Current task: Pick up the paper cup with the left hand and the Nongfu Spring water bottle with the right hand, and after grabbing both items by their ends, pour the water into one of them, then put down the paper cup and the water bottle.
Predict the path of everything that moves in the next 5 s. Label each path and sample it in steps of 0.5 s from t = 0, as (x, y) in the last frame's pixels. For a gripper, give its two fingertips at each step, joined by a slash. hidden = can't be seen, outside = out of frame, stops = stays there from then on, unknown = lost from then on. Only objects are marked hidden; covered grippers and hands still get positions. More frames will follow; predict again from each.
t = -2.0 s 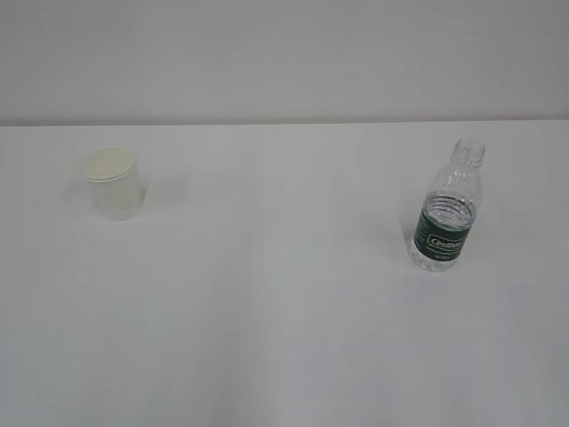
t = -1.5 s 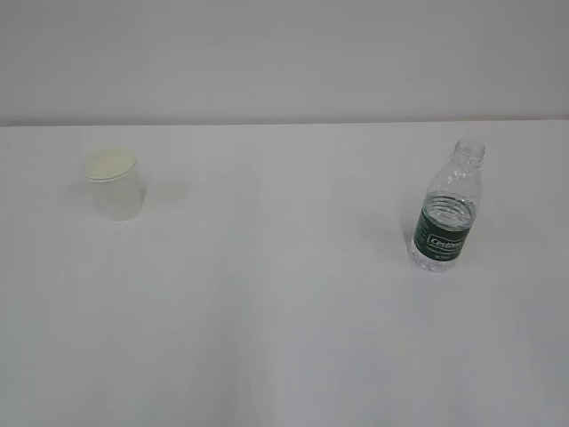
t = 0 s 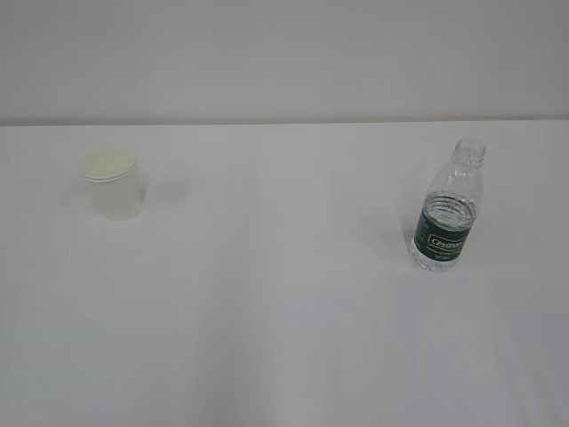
robot's left gripper: outside outside outside outside/(37, 99) (15, 122)/(68, 123) (26, 155)/(78, 164) (75, 225)/(118, 237) (82, 231)/(123, 245) stops
robot's right gripper: outside outside outside outside outside (524, 176)/outside (481, 254)/(527, 249) (459, 255)/(509, 250) (439, 252)/(488, 246) (420, 241)/(465, 237) (414, 228)/(456, 225)

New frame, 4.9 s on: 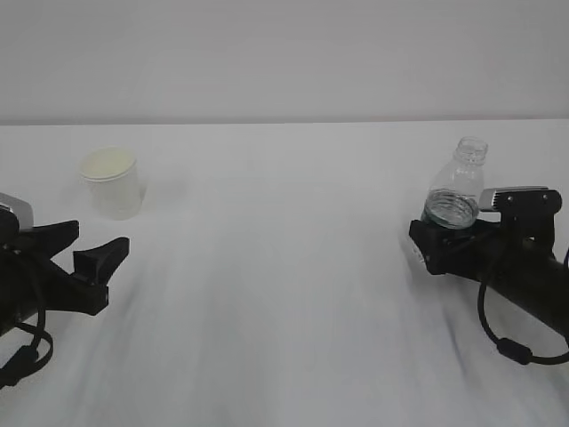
clear water bottle with green label: (451, 206) (454, 204) (458, 201) (459, 201) (455, 202) (455, 202) (457, 200) (460, 198) (465, 199) (471, 199) (489, 199)
robot's right gripper: (415, 230)/(458, 226) (412, 227)/(453, 225) (415, 227)/(450, 225) (416, 228)/(447, 224) (413, 228)/(453, 223) (412, 221)/(453, 217) (416, 221)/(448, 217) (416, 222)/(445, 217) (416, 226)/(443, 218) (429, 227)/(458, 219) (445, 227)/(475, 219)

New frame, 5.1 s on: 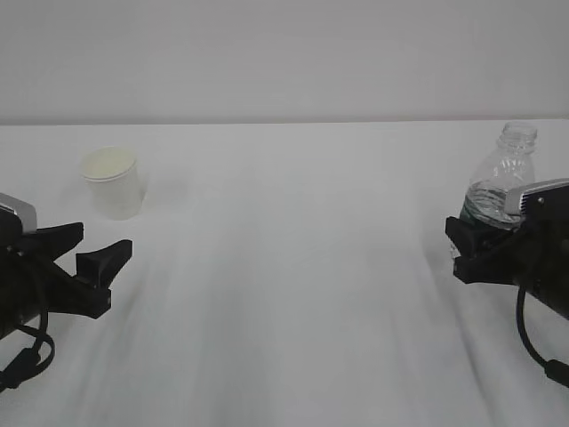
robot's left gripper: (87, 233)/(126, 247) (74, 228)/(113, 238) (88, 206)/(141, 214) (86, 207)/(139, 209) (84, 204)/(134, 203) (94, 197)/(142, 196) (100, 186)/(147, 185) (87, 183)/(133, 181) (92, 182)/(131, 181) (101, 182)/(135, 182) (108, 180)/(139, 181)

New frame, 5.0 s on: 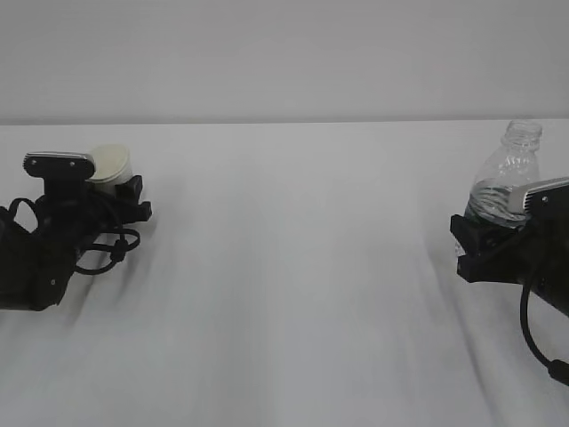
white paper cup: (110, 178) (130, 179) (180, 201) (242, 207) (296, 221) (322, 251) (338, 256) (341, 258) (349, 255) (367, 263) (374, 267)
clear water bottle with green label: (497, 197) (496, 197) (496, 197) (498, 197) (499, 197) (500, 197) (502, 195) (500, 202) (496, 209) (498, 213) (513, 193)
robot's left gripper: (108, 180)/(139, 181) (132, 178)/(161, 186) (188, 199)/(210, 214) (273, 189)/(291, 211) (304, 214)/(320, 236) (343, 251)/(358, 278) (352, 252)/(366, 279) (355, 257)/(369, 284) (366, 250)/(378, 277) (387, 263)/(399, 293) (388, 265)/(401, 295)
robot's right gripper: (455, 224)/(486, 217) (455, 225)/(486, 216) (455, 225)/(487, 216) (457, 224)/(489, 216) (458, 224)/(490, 216) (459, 224)/(491, 215) (462, 224)/(495, 215) (460, 237)/(491, 225) (460, 240)/(490, 224) (464, 242)/(493, 221) (481, 216)/(513, 195)

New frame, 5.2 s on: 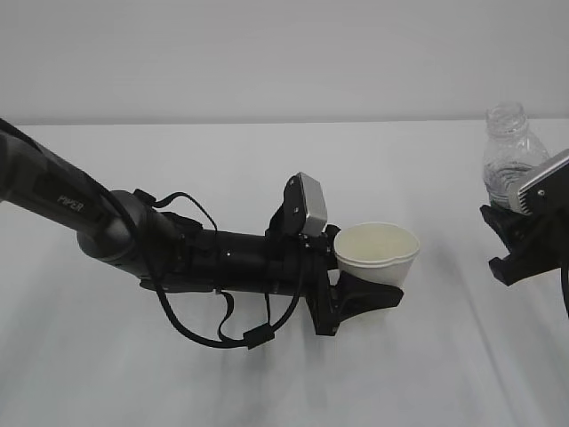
white paper cup: (374, 268) (382, 273) (389, 275) (393, 274) (393, 273) (395, 270) (402, 269) (410, 269) (415, 269) stops
clear water bottle with green label: (520, 182) (515, 200) (511, 212) (510, 217) (510, 215) (510, 208) stops
robot's left gripper: (388, 265)/(401, 295) (390, 267)/(403, 297) (405, 273)/(418, 305) (405, 274)/(418, 306) (403, 275)/(417, 306) (408, 271)/(421, 302) (426, 280)/(439, 314) (427, 280)/(441, 313) (424, 269)/(439, 301) (425, 273)/(439, 305) (425, 274)/(439, 306)
robot's right gripper: (487, 213)/(519, 192) (488, 226)/(518, 202) (491, 242)/(517, 214) (498, 245)/(519, 214) (502, 229)/(521, 195) (505, 221)/(522, 187) (506, 214)/(522, 179) (508, 214)/(520, 178) (509, 214)/(520, 178) (512, 214)/(522, 178) (519, 213)/(528, 177)

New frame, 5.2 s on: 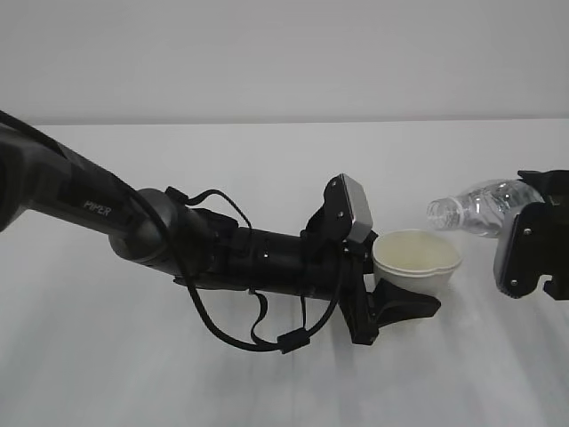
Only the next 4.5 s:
clear water bottle with green label: (510, 207) (511, 203) (513, 196) stops
robot's right gripper: (517, 214)/(525, 178) (515, 213)/(521, 177) (518, 203)/(526, 166) (521, 200)/(528, 163) (522, 199)/(528, 162) stops

